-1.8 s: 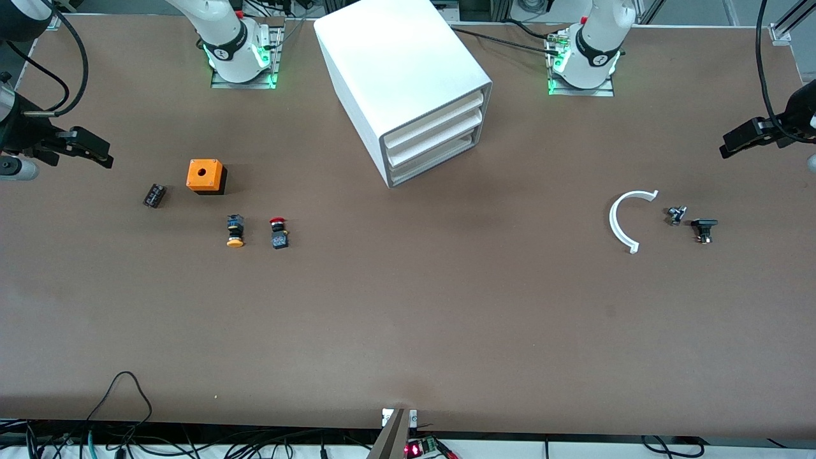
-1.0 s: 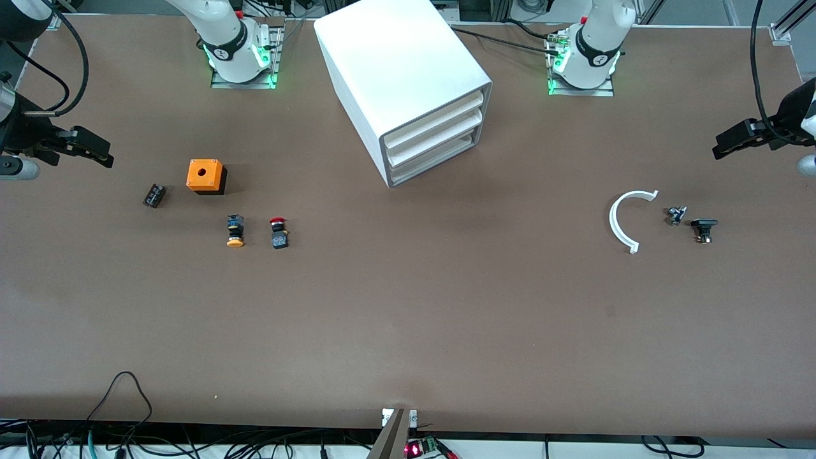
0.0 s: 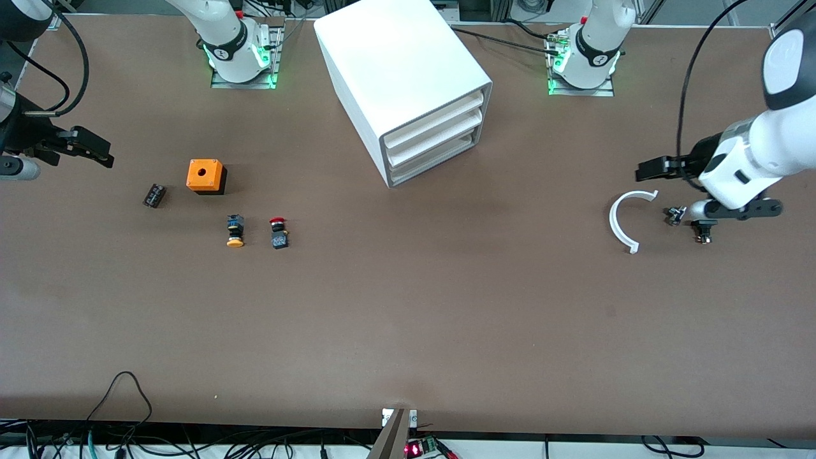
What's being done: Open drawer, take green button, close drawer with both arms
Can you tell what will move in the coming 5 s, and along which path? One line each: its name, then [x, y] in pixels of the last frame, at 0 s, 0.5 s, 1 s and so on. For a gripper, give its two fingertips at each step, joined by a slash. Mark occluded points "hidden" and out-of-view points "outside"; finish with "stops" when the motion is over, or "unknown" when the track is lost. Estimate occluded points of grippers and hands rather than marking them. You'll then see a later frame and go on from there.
white bottom drawer: [413, 128] [413, 128] [413, 128] [413, 128] [413, 128] [418, 133] [430, 147] [442, 161] [446, 169] stops
robot's left gripper: [637, 176]/[680, 175] [571, 191]/[601, 189] [509, 178]/[525, 183] [470, 152]/[477, 165] [454, 140]/[459, 153] [446, 136]/[450, 145] [446, 137]/[448, 140] [477, 177]/[478, 180] [490, 193]/[494, 200] [540, 231]/[555, 249] [633, 215]/[666, 239]
robot's right gripper: [59, 161]/[109, 163] [59, 161]/[109, 163] [59, 161]/[109, 163] [59, 161]/[109, 163] [64, 164]/[113, 166] [82, 173]/[130, 174] [116, 187]/[159, 187] [161, 211]/[203, 207] [264, 215]/[304, 198] [384, 203]/[411, 172] [429, 200]/[441, 165]

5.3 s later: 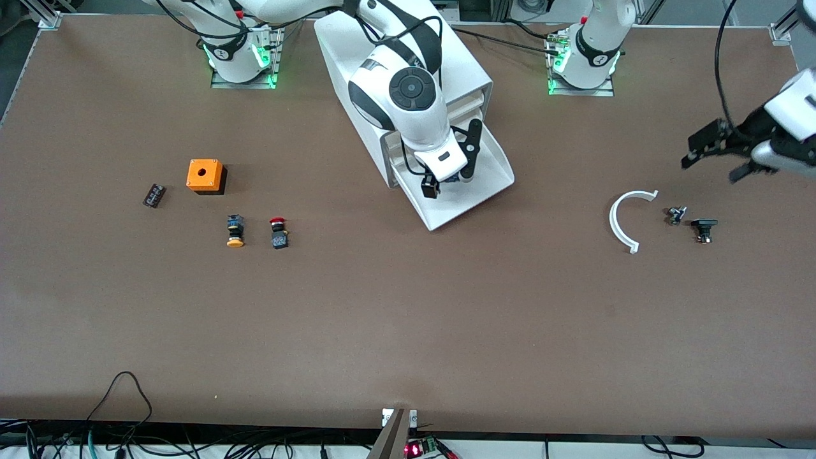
green push button: hidden hidden [445, 175] [445, 175] [445, 175] [445, 175] [445, 176] [445, 177] [447, 179] [452, 180] [443, 192]
robot's left gripper: [683, 168]/[727, 181] [714, 124]/[765, 117] [708, 138]/[757, 130] [709, 139]/[758, 131] [709, 139]/[758, 131] [709, 140]/[758, 131] [709, 140]/[758, 131] [709, 140]/[758, 131] [709, 140]/[758, 131] [704, 157]/[751, 149] [671, 202]/[713, 191]
robot's right gripper: [435, 192]/[443, 158] [437, 199]/[439, 165] [448, 197]/[449, 164] [444, 195]/[443, 163] [442, 195]/[441, 164] [442, 196]/[440, 166] [447, 198]/[445, 169] [446, 196]/[445, 172] [448, 189]/[447, 176] [453, 188]/[452, 175] [453, 192]/[456, 178]

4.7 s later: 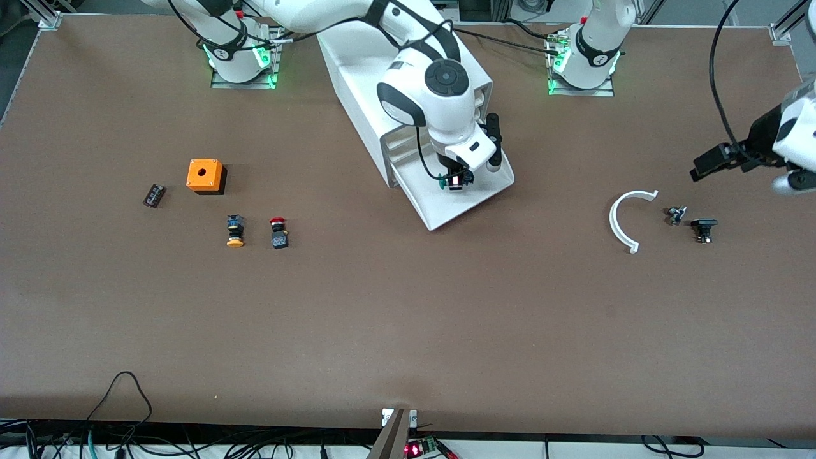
white bottom drawer: [446, 170] [446, 170] [446, 170] [446, 170] [444, 167] [428, 147] [413, 128] stops
green push button: [455, 180] [432, 202] [362, 226] [347, 228] [334, 227] [329, 228] stops
robot's left gripper: [695, 175]/[741, 167] [636, 220]/[674, 207] [554, 247]/[584, 231] [498, 242]/[522, 222] [468, 221]/[491, 201] [445, 191]/[471, 174] [433, 173]/[460, 158] [431, 171]/[458, 157] [466, 215]/[491, 194] [556, 202]/[595, 188] [685, 165]/[736, 164]
robot's right gripper: [457, 189]/[457, 175] [429, 214]/[434, 200] [348, 260]/[359, 247] [327, 249]/[342, 243] [317, 241]/[331, 238] [314, 232]/[328, 230] [293, 238]/[328, 236] [248, 227]/[292, 230] [121, 210]/[172, 217] outside/[61, 182] [20, 166]/[77, 170]

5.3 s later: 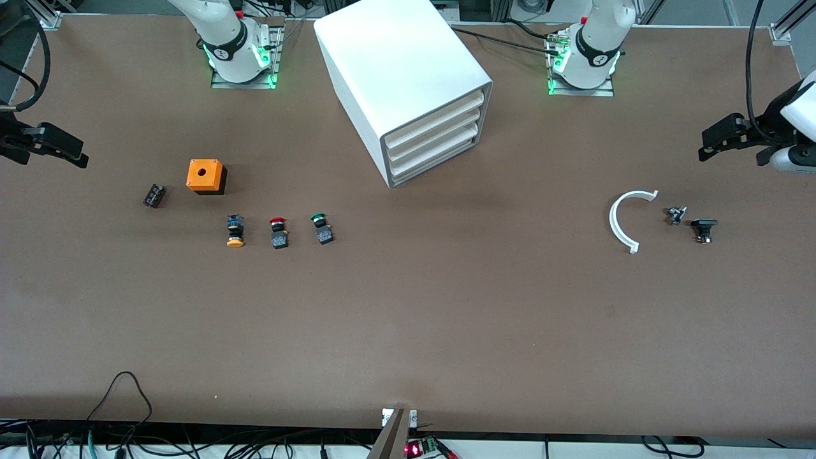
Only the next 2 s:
robot's right gripper: [29, 160]/[83, 163] [39, 147]/[92, 150] [49, 150]/[101, 153] stops

